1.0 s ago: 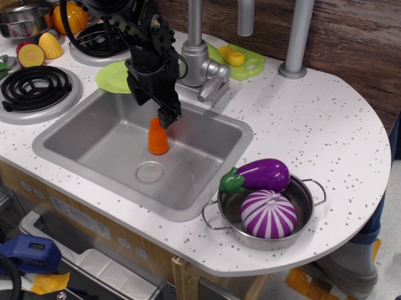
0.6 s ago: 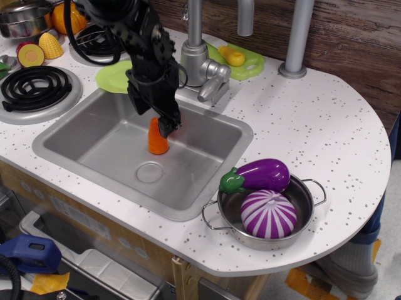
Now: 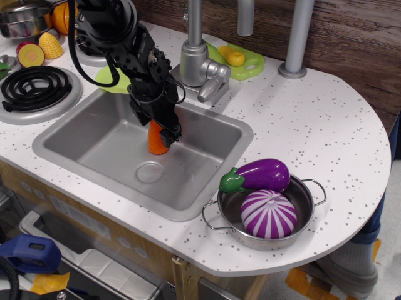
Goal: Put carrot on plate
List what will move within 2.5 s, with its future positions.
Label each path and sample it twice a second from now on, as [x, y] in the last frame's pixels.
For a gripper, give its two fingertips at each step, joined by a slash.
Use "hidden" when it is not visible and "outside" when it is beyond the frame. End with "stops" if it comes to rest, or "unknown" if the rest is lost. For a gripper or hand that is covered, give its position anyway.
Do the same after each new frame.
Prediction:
orange toy carrot: [158, 137] [152, 131] [143, 122] [129, 77] [127, 55] [122, 56]
black robot gripper: [143, 124]/[167, 146] [140, 122]/[159, 139] [133, 114]/[149, 128] [120, 68]/[135, 84] [120, 48]/[130, 63] [119, 48]/[124, 63]

